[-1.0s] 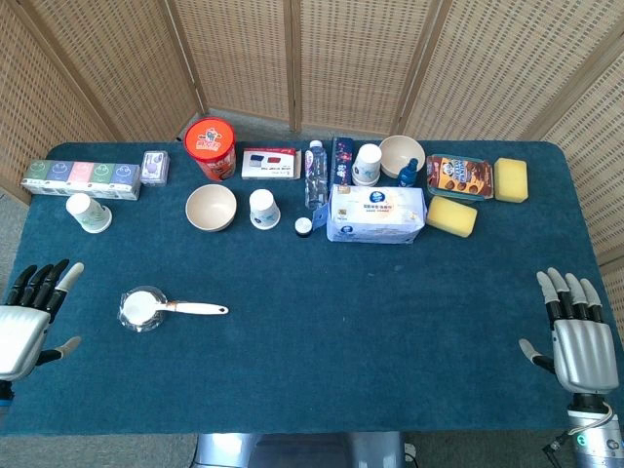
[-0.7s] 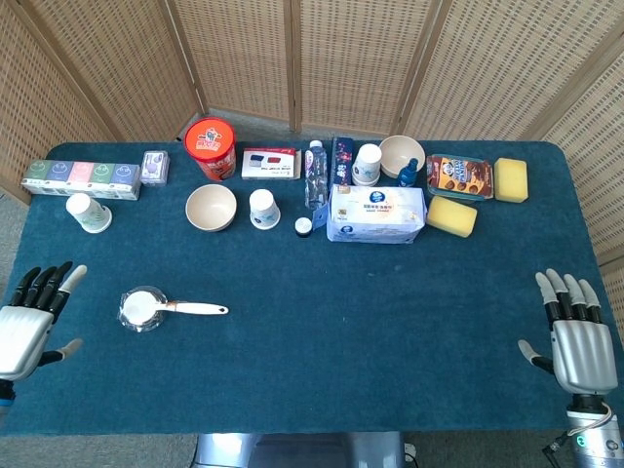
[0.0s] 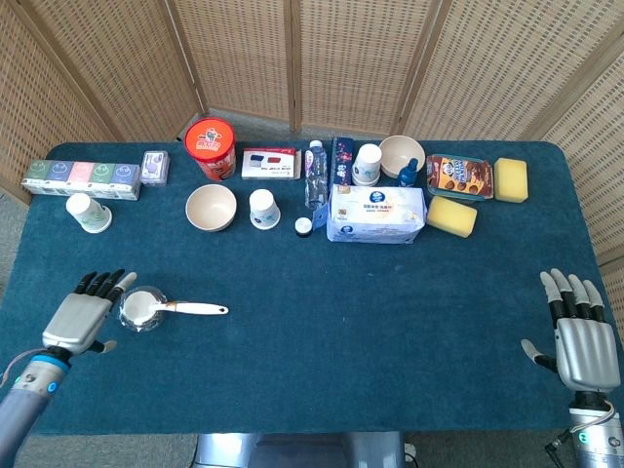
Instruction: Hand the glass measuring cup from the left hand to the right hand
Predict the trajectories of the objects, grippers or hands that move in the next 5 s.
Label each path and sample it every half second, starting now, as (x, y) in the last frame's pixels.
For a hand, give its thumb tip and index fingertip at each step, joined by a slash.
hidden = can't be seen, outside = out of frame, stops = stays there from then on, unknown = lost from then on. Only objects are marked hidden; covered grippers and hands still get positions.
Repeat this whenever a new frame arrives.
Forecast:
glass measuring cup: (146, 309) (147, 309) (148, 309) (145, 311) (154, 302) (191, 297) (269, 303) (313, 298) (324, 290) (327, 285) (329, 286)
white long-handled scoop: (168, 308) (168, 309) (169, 314) (165, 315) (176, 304) (213, 301) (291, 307) (335, 304) (346, 297) (349, 292) (351, 291)
left hand: (115, 342)/(135, 274) (133, 337)/(152, 273) (136, 332)/(153, 280) (132, 332)/(147, 285) (143, 324)/(157, 276) (180, 318)/(196, 271) (255, 322)/(273, 275) (299, 317)/(315, 270) (309, 308)/(325, 261) (313, 305)/(328, 258) (316, 307)/(331, 259)
right hand: (524, 341)/(543, 273) (525, 340)/(545, 272) (526, 340)/(546, 272) (522, 342)/(542, 274) (507, 348)/(520, 279) (473, 347)/(477, 276) (447, 332)/(444, 261) (447, 325)/(440, 254) (422, 336)/(408, 265) (392, 338)/(373, 267) (374, 322)/(359, 266)

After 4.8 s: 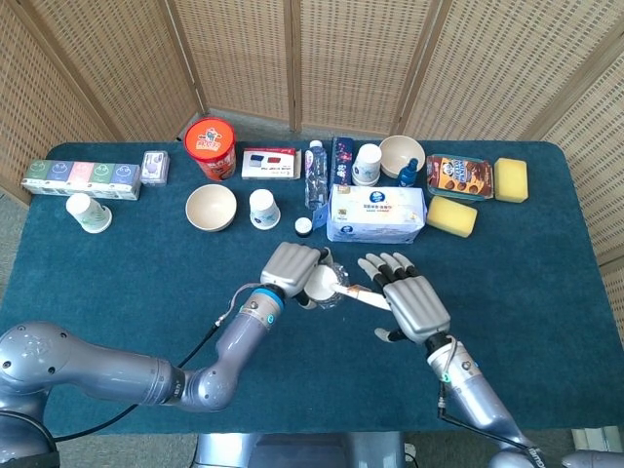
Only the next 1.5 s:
right hand: (376, 331)/(359, 261) (369, 310)/(360, 272) (369, 302)/(362, 279) (373, 303)/(367, 281)

